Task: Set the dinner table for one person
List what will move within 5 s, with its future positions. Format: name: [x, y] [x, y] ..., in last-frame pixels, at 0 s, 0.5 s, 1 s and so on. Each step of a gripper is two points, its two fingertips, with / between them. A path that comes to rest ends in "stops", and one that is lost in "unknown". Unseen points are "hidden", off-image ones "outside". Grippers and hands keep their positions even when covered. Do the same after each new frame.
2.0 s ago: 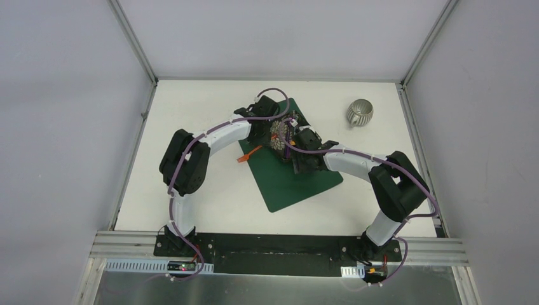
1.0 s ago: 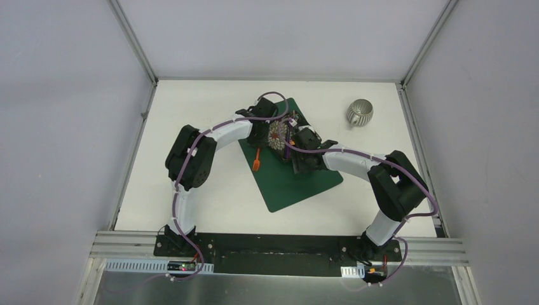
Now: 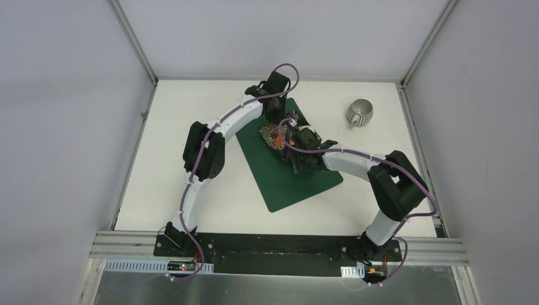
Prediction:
blue knife: [288, 139] [288, 139] [287, 139] [287, 137] [288, 137] [288, 136] [288, 136] [289, 135] [288, 132] [287, 125] [284, 124]
left gripper: [277, 123]/[282, 123] [275, 128]/[283, 128] [272, 132]/[283, 132] [267, 134]/[277, 130] [265, 138]/[271, 131] [265, 140]/[270, 133] [266, 140]/[270, 133] [264, 136]/[267, 131] [262, 131]/[265, 127] [259, 126]/[262, 121] [256, 125]/[259, 121]
right gripper: [296, 174]/[294, 163] [296, 163]/[293, 153] [300, 150]/[297, 141] [311, 145]/[309, 137] [313, 149]/[310, 143] [312, 150]/[310, 145] [310, 149]/[309, 144] [312, 144]/[310, 140] [313, 140]/[310, 136] [312, 136]/[310, 132] [309, 135]/[307, 131]

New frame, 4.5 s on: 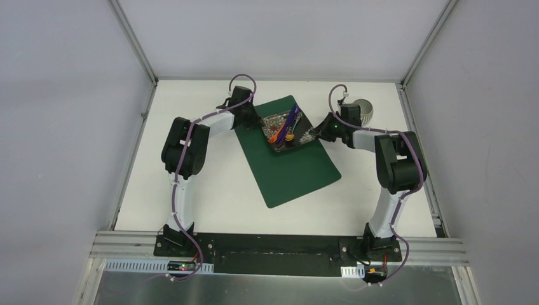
green placemat: [286, 152] [284, 150] [282, 149] [280, 148] [277, 148] [274, 146] [271, 142] stops
black floral square plate: [288, 130] [285, 129] [282, 128] [278, 128] [275, 127] stops
orange plastic fork: [279, 131] [276, 131] [273, 130] [270, 130] [266, 129] [264, 127] stops
blue knife: [287, 126] [284, 124] [281, 123] [277, 123] stops
gold-bowled spoon: [293, 129] [290, 128] [287, 127] [284, 126] [280, 125] stops
iridescent purple fork: [286, 131] [283, 131] [280, 130] [277, 129] [273, 128] stops
left gripper: [259, 126]/[262, 121] [256, 125]/[259, 121] [253, 125]/[256, 121] [250, 124]/[252, 120] [246, 124]/[248, 120] [245, 122]/[248, 118] [248, 118]/[250, 114] stops
right gripper: [312, 136]/[310, 132] [309, 135]/[307, 131] [306, 134]/[304, 130] [303, 132]/[300, 129] [300, 131]/[297, 128] [297, 131]/[295, 128] [295, 132]/[293, 129] stops

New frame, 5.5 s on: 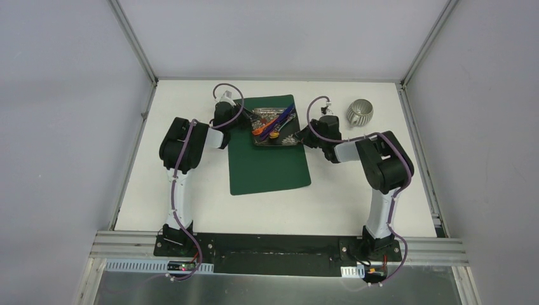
green placemat: [267, 144] [267, 144] [268, 145] [269, 144] [271, 142] [272, 142] [273, 142] [276, 148] [280, 154] stops
black floral square plate: [276, 127] [278, 127] [280, 127] [285, 126] [292, 125] [299, 124] [303, 124] [310, 138] [318, 152] stops
orange plastic fork: [266, 126] [268, 126] [269, 126] [275, 125] [282, 123] [296, 128] [310, 135] [311, 136] [312, 137] stops
blue knife: [278, 121] [280, 122] [281, 122] [287, 121] [295, 120] [309, 124] [322, 131] [326, 130] [331, 129] stops
gold-bowled spoon: [281, 127] [283, 128] [285, 128] [290, 127] [297, 126] hidden hidden hidden [316, 132] [315, 134] [313, 137]
iridescent purple fork: [273, 127] [275, 128] [276, 128] [282, 127] [290, 125] [305, 129] [319, 136] [329, 145] [339, 152] [341, 154] [343, 155]
left gripper: [253, 120]/[256, 115] [255, 120]/[258, 115] [257, 120]/[259, 115] [263, 117]/[265, 113] [271, 113]/[273, 109] [281, 109]/[284, 105] [291, 105]/[292, 101] [294, 119]/[297, 114] [297, 132]/[302, 126] [297, 134]/[302, 128] [296, 136]/[302, 130]
right gripper: [298, 139]/[296, 135] [299, 139]/[297, 135] [301, 139]/[299, 135] [306, 139]/[304, 135] [313, 140]/[312, 135] [318, 142]/[316, 137] [319, 143]/[318, 138] [317, 142]/[314, 137] [314, 142]/[311, 136] stops

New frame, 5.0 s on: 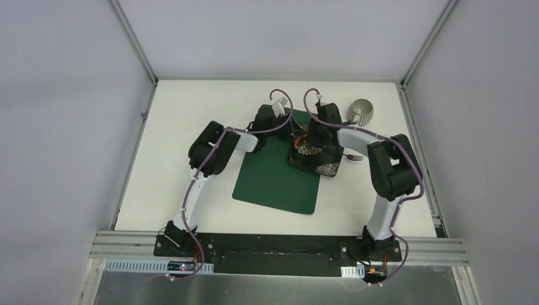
black floral square plate: [317, 153] [317, 153] [317, 153] [317, 153] [318, 151] [319, 151] [321, 151] [324, 151] [328, 150] stops
orange plastic fork: [312, 141] [316, 142] [320, 144] hidden hidden hidden hidden hidden hidden [333, 144] [334, 144]
gold-bowled spoon: [313, 137] [313, 140] [312, 143] hidden hidden hidden hidden hidden hidden [336, 139] [336, 139]
left gripper: [296, 136]/[302, 131] [295, 137]/[302, 130] [294, 137]/[301, 130] [292, 138]/[298, 131] [288, 140]/[294, 132] [286, 142]/[291, 134] [283, 145]/[288, 137] [283, 147]/[288, 139] [285, 149]/[290, 141] [284, 150]/[290, 143] [282, 152]/[288, 145]
right gripper: [312, 143]/[308, 139] [311, 142]/[306, 138] [309, 142]/[304, 137] [303, 153]/[298, 149] [299, 171]/[293, 170] [297, 173]/[291, 172] [297, 168]/[291, 167] [297, 161]/[291, 159] [301, 156]/[295, 155] [305, 154]/[299, 152] [305, 153]/[299, 151]

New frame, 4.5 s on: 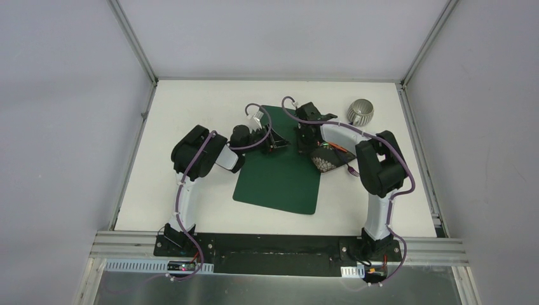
black floral square plate: [331, 148] [331, 148] [332, 147] [336, 147] [339, 146] [342, 145] [344, 144] [346, 144] stops
orange plastic fork: [333, 144] [334, 144] [335, 143] [338, 143] [342, 142] [345, 142] [348, 141] [349, 140] [351, 140] stops
gold-bowled spoon: [336, 139] [336, 139] [337, 139] [338, 138] [340, 137] [343, 136] [347, 135] [348, 135] [350, 135] stops
iridescent purple fork: [345, 162] [346, 162] [347, 163] [349, 162] [351, 161] [354, 160] [358, 158] [359, 158] [361, 158] stops
grey ribbed mug: [360, 112] [361, 112] [361, 112] [362, 112] [362, 111] [363, 110] [365, 110] [366, 109] [367, 108] stops
right gripper: [305, 153]/[299, 152] [305, 153]/[299, 151] [306, 152]/[300, 151] [310, 151]/[304, 149] [313, 149]/[307, 147] [316, 148]/[311, 146] [320, 147]/[314, 145] [321, 147]/[315, 144] stops

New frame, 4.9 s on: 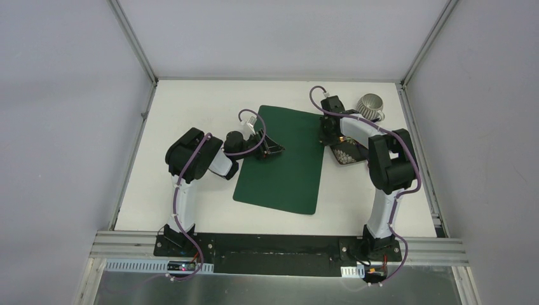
black floral square plate: [349, 142] [351, 142] [352, 142] [353, 142] [355, 141] [356, 141] [357, 141] [358, 141] stops
left gripper: [278, 154]/[285, 148] [275, 154]/[281, 149] [271, 154]/[278, 149] [268, 154]/[274, 149] [264, 154]/[271, 149] [261, 154]/[268, 149] [258, 154]/[264, 150] [254, 154]/[261, 150] [251, 154]/[257, 150] [247, 154]/[254, 150] [244, 153]/[251, 151]
right gripper: [325, 146]/[319, 143] [324, 151]/[318, 148] [323, 155]/[317, 153] [322, 160]/[316, 158] [321, 165]/[315, 162] [321, 170]/[314, 167] [320, 175]/[313, 172] [319, 180]/[312, 177] [318, 184]/[311, 181] [317, 189]/[310, 186] [316, 194]/[309, 191]

